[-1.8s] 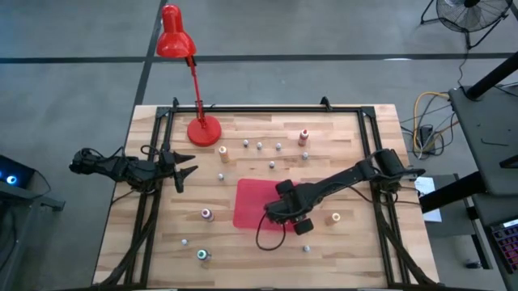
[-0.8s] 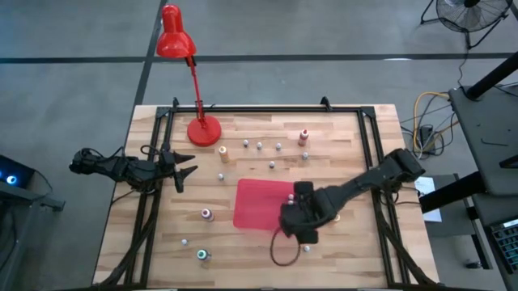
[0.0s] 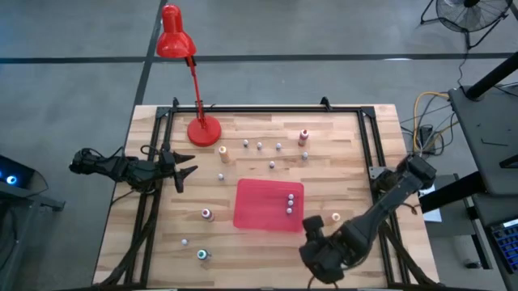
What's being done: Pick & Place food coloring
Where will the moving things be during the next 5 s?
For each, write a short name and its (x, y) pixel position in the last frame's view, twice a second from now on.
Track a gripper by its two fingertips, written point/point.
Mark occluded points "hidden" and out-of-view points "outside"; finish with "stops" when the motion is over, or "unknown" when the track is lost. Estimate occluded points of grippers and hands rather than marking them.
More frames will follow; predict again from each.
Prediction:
robot's right gripper: (311, 257)/(307, 245) (313, 261)/(308, 250) (310, 256)/(305, 246) (307, 257)/(302, 248) (309, 254)/(304, 245) (308, 253)/(305, 247) (308, 253)/(307, 250) (312, 250)/(311, 246) (297, 231)/(296, 227) (280, 198)/(280, 195) (275, 199)/(274, 196)

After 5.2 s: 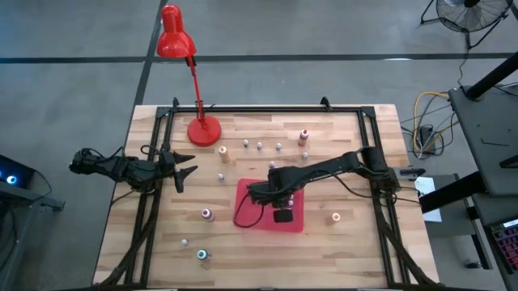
robot's right gripper: (279, 201)/(278, 198) (285, 200)/(284, 197) (285, 201)/(285, 198) (284, 202)/(284, 196) (285, 201)/(285, 191) (287, 189)/(289, 179) (287, 164)/(294, 155) (292, 155)/(306, 147) (298, 158)/(312, 151) stops

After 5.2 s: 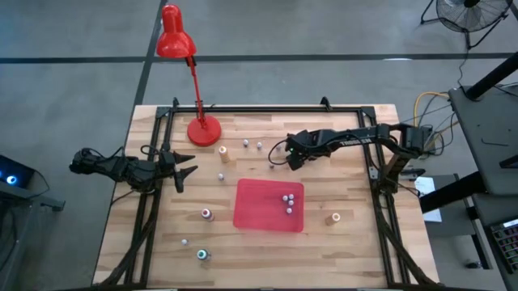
robot's right gripper: (300, 158)/(312, 151) (300, 157)/(309, 152) (301, 158)/(307, 154) (303, 159)/(305, 157) (298, 162)/(299, 161) (281, 171)/(282, 169) (278, 201)/(279, 198) (281, 210)/(280, 207) stops

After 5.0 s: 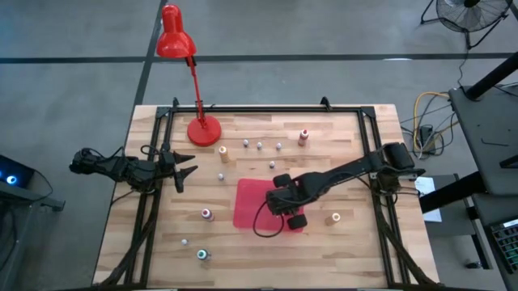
robot's right gripper: (282, 207)/(282, 205) (286, 209)/(285, 206) (286, 210)/(285, 204) (280, 206)/(279, 200) (267, 187)/(267, 177) (266, 159)/(271, 148) (268, 147)/(275, 138) (272, 142)/(281, 137) (274, 145)/(283, 139) stops

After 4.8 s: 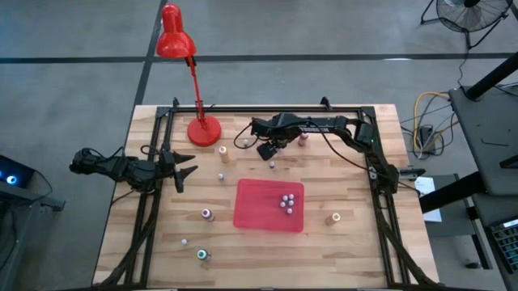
robot's right gripper: (275, 149)/(283, 142) (276, 148)/(282, 144) (277, 148)/(279, 146) (281, 148)/(282, 146) (287, 151)/(288, 149) (291, 183)/(291, 181) (281, 210)/(280, 207) (281, 215)/(280, 213) stops

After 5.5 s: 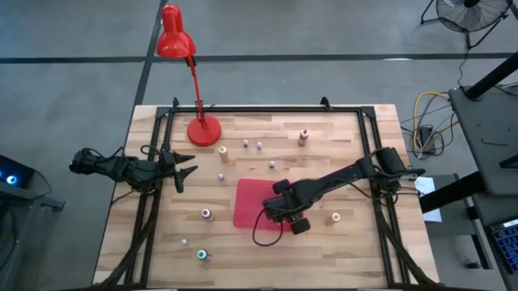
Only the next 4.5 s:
robot's right gripper: (288, 214)/(285, 207) (285, 209)/(282, 201) (280, 205)/(278, 196) (278, 195)/(276, 182) (266, 168)/(270, 158) (260, 155)/(268, 148) (262, 158)/(271, 153) (265, 164)/(274, 158) (269, 168)/(277, 162) (269, 168)/(274, 164)

